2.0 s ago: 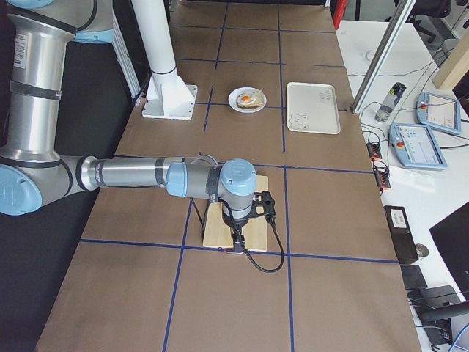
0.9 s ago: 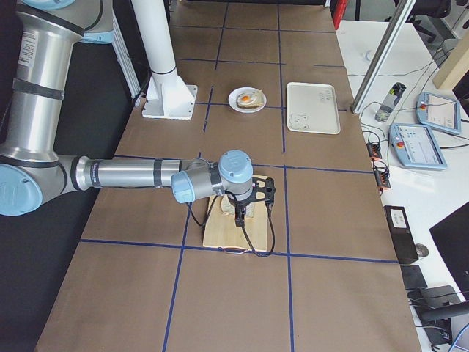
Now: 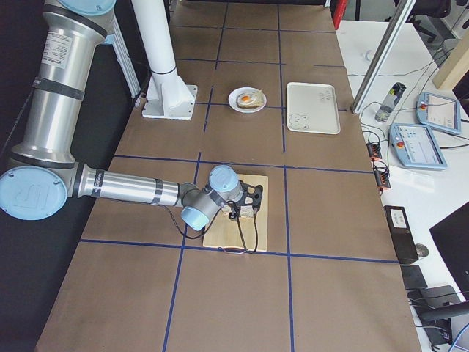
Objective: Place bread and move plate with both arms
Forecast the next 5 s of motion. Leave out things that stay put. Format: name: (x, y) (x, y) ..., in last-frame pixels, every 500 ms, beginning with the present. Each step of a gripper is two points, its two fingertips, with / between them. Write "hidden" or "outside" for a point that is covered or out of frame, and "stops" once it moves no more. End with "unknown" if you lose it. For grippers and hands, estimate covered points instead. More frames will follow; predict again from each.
robot's right gripper: (242, 198)/(239, 216) (237, 203)/(234, 218) (234, 205)/(231, 219) (233, 204)/(230, 216) (232, 207)/(231, 214) (231, 210)/(231, 211) (230, 203)/(230, 204) (236, 175)/(236, 175) (251, 146)/(251, 146) (261, 113)/(261, 113) (255, 93)/(255, 94)

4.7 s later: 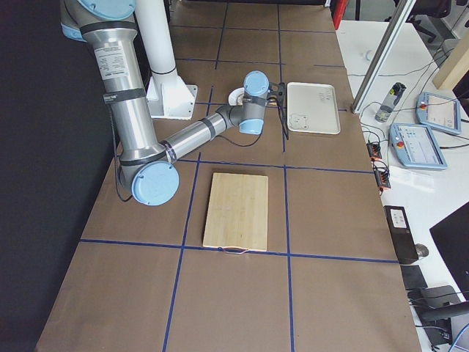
robot's left gripper: outside outside outside outside outside outside outside outside outside outside (263, 12)/(259, 16)
robot's right gripper: (260, 101)/(260, 101) (250, 87)/(250, 87) (245, 84)/(245, 85) (245, 90)/(245, 90) (247, 99)/(247, 99) (248, 100)/(249, 107) (260, 104)/(260, 120) (258, 137)/(263, 153) (240, 180)/(249, 200) (220, 214)/(226, 239) (216, 219)/(221, 245)

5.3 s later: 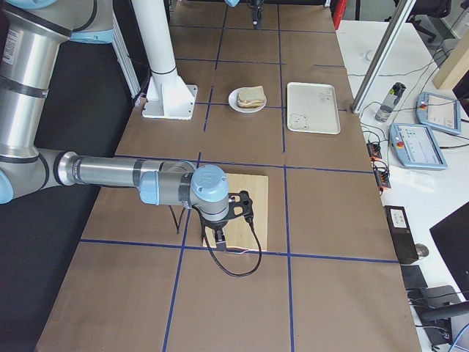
bread slice: (251, 95) (251, 95) (251, 95) (251, 95) (251, 95) (251, 96) (255, 93) (263, 85) (273, 80) (293, 84) (312, 88)
white plate with egg on toast: (247, 100) (247, 100) (247, 100) (247, 100) (247, 100) (248, 102) (253, 99) (260, 91) (271, 87) (291, 91) (311, 95)
robot's left gripper: (259, 30)/(256, 32) (254, 54)/(253, 55) (255, 71)/(255, 69) (250, 85)/(250, 83) (247, 93)/(248, 91) (247, 94)/(247, 94) (247, 91)/(247, 91) (251, 83)/(252, 83) (268, 80)/(268, 80) (297, 82)/(297, 81) (313, 86)/(313, 85)

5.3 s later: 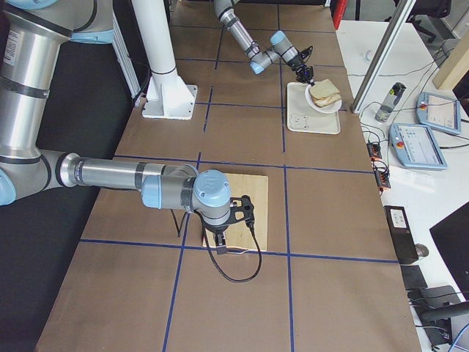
robot's left gripper: (313, 89)/(314, 88) (310, 87)/(317, 84) (299, 71)/(306, 73) (289, 42)/(288, 50) (286, 9)/(281, 18) outside/(263, 1) outside/(256, 1) stops

